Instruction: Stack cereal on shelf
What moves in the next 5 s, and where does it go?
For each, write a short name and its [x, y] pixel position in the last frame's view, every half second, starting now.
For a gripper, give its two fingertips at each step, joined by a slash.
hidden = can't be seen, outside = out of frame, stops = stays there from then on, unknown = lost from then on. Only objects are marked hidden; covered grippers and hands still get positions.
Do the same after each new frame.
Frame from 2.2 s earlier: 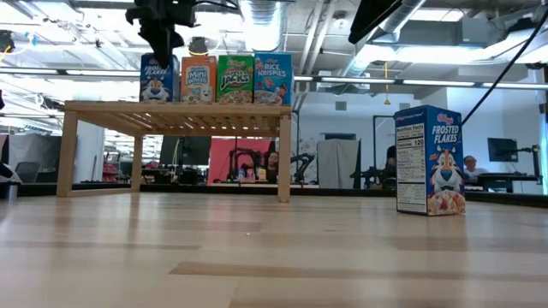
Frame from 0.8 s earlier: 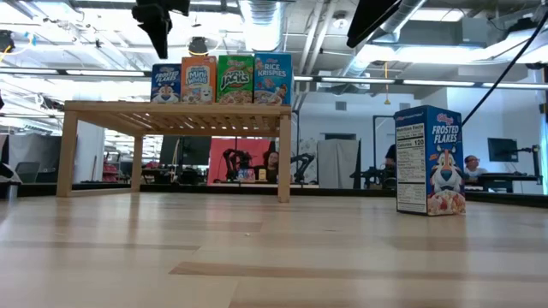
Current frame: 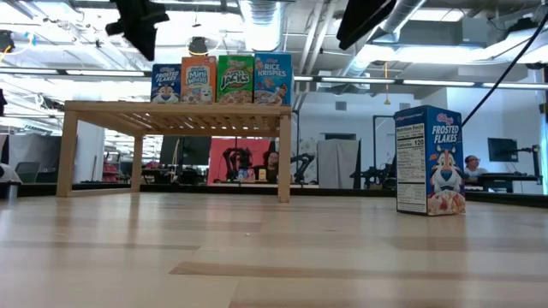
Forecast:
robot's left gripper: [157, 53]/[157, 53] [154, 80]/[154, 80] [159, 88]/[159, 88] [169, 57]/[169, 57] [183, 70]/[183, 70] [189, 81]/[189, 81] [191, 80]/[191, 80] [193, 51]/[193, 51] outside outside outside
robot's right gripper: [339, 43]/[342, 51] [334, 46]/[338, 54] [333, 46]/[338, 53] [331, 47]/[336, 56] [330, 46]/[335, 56] [329, 46]/[335, 56] [330, 46]/[335, 55] [341, 48]/[341, 56] [454, 46]/[410, 67] [461, 107]/[412, 109] [453, 131]/[411, 133]

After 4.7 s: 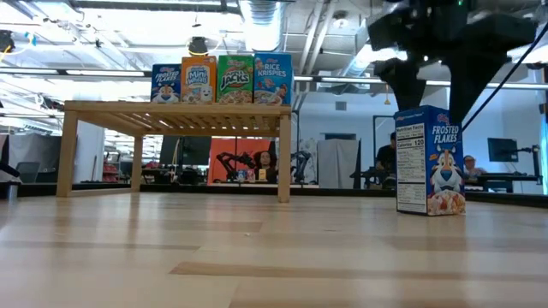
blue Frosted Flakes cereal box: [430, 160] [431, 160] [418, 144] [357, 106] [272, 61] [222, 28] [210, 16] [208, 15] [210, 20] [186, 18] [151, 23]
robot's left gripper: outside outside outside [187, 3]/outside [218, 1]/outside outside [228, 10]/outside [232, 21]/outside [227, 20]/[222, 6] [200, 8]/outside [160, 14]/[159, 6]
robot's right gripper: [458, 122]/[410, 124] [447, 131]/[414, 133] [437, 126]/[417, 128] [380, 74]/[369, 82] [291, 40]/[291, 52] [233, 0]/[239, 15] outside/[230, 8] outside/[228, 4] outside/[229, 7] outside outside

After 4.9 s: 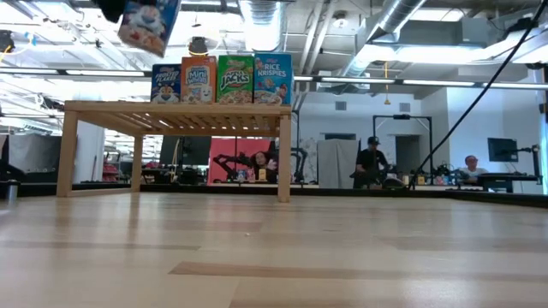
blue Frosted Flakes cereal box: [151, 19] [151, 40] [143, 47] [148, 58] [153, 68] [151, 75] [142, 75] stops
robot's left gripper: [164, 5]/outside [159, 35]/[159, 28] [153, 36]/[152, 27] [157, 47]/[155, 39] [162, 60]/[161, 53] [163, 70]/[162, 64] [160, 74]/[161, 65] [156, 74]/[160, 64] [140, 61]/[148, 54] [101, 40]/[111, 32] [109, 67]/[110, 67]

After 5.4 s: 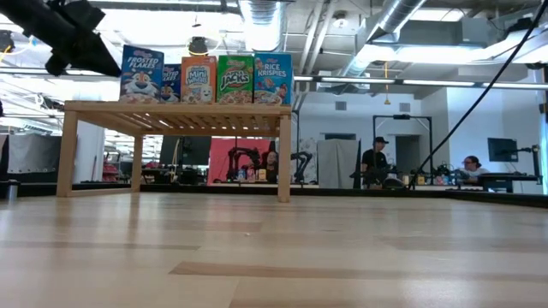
blue Frosted Flakes cereal box: [141, 75] [146, 76] [152, 76] [146, 77] [150, 78] [154, 78] [156, 77] stops
robot's left gripper: [122, 71]/[122, 71] [132, 76]/[132, 75] [139, 78]/[139, 78] [124, 82]/[124, 82] [135, 88]/[135, 88] [136, 94]/[136, 94] [143, 89]/[143, 89] [135, 61]/[135, 61] outside [120, 25]/[120, 25] [130, 31]/[130, 31]
robot's right gripper: outside outside outside outside outside outside outside outside outside outside [410, 31]/[411, 52]

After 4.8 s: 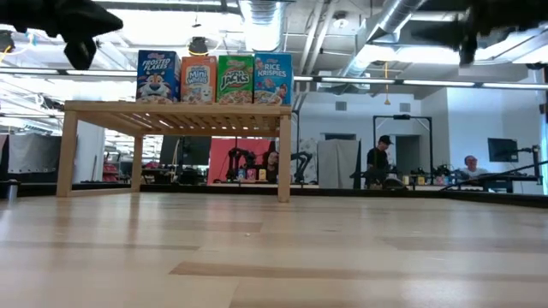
robot's left gripper: [123, 21]/[123, 21] [142, 38]/[142, 38] [137, 70]/[137, 70] [139, 77]/[139, 77] [128, 108]/[128, 108] [121, 119]/[121, 119] stops
robot's right gripper: outside/[408, 23] [412, 49]/[415, 68] [415, 95]/[420, 110] [416, 105]/[421, 117] [418, 116]/[423, 125] stops

